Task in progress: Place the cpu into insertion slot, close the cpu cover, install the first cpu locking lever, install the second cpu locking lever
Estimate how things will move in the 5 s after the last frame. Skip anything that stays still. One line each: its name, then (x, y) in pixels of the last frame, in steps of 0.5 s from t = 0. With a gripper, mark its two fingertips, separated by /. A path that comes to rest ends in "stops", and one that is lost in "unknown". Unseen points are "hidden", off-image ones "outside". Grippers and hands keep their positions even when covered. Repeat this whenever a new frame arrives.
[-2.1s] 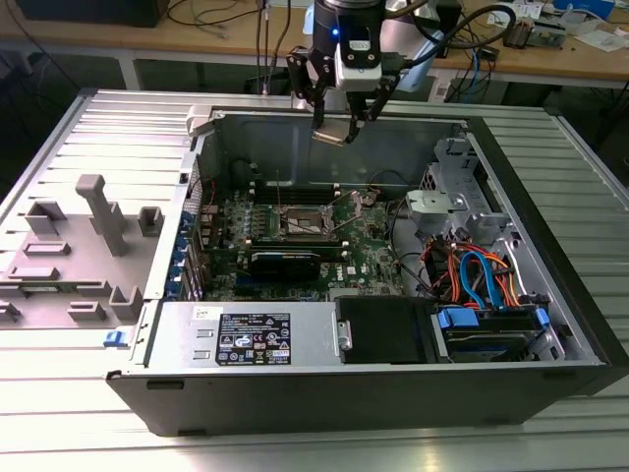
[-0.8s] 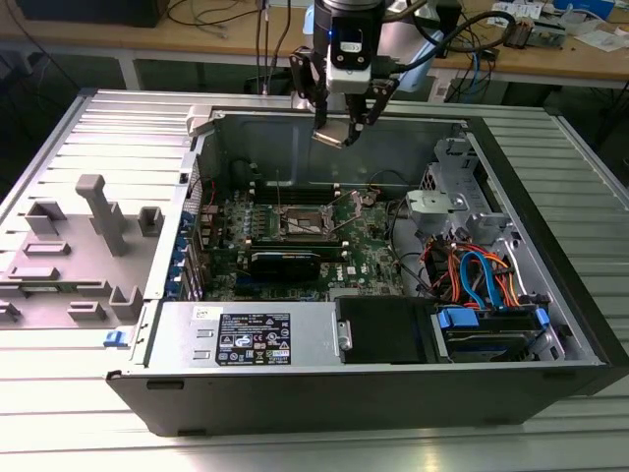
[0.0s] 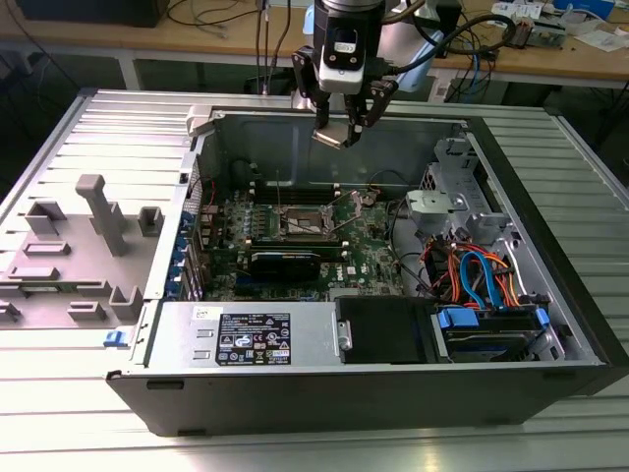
gripper: (349, 142)/(323, 129) (349, 142)/(323, 129) (350, 142)/(323, 129) (350, 143)/(324, 129) (349, 144)/(325, 130) (349, 147)/(326, 132) (349, 148)/(327, 132) (349, 150)/(329, 133) (348, 153)/(330, 135) stops

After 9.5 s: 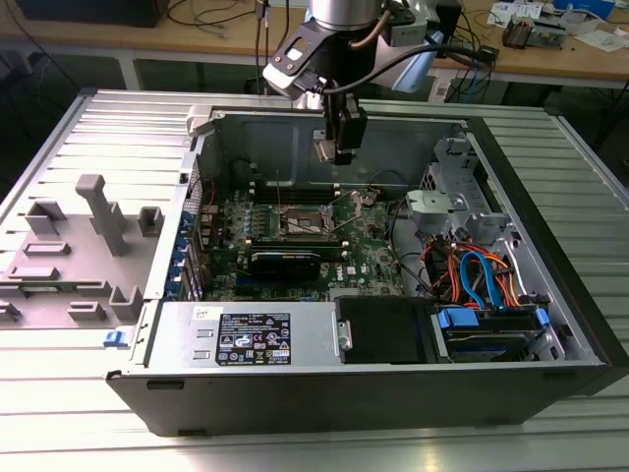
silver square CPU: (332, 150) (332, 150) (332, 150) (332, 153) (329, 155) (324, 158) (323, 158) stops
gripper: (341, 163)/(333, 143) (340, 163)/(333, 143) (340, 163)/(333, 143) (340, 165)/(333, 144) (338, 169)/(332, 148) (330, 171)/(326, 151) (329, 171)/(325, 151) stops

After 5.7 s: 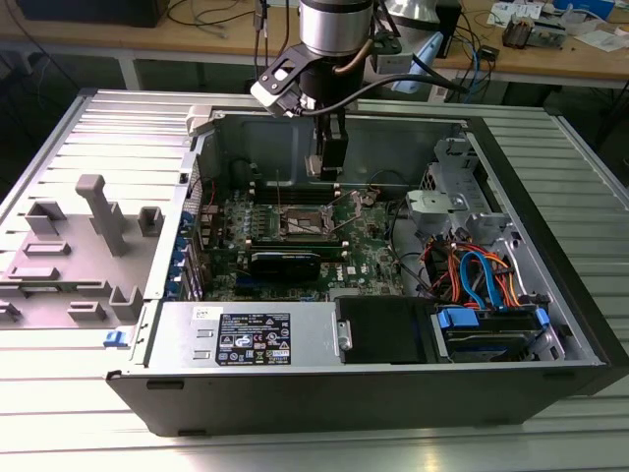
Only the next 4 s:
silver square CPU: (321, 166) (321, 169) (320, 171) (319, 173) (318, 175) stops
gripper: (327, 179)/(323, 158) (327, 179)/(323, 158) (327, 179)/(323, 158) (325, 183)/(322, 163) (322, 188)/(320, 168) stops

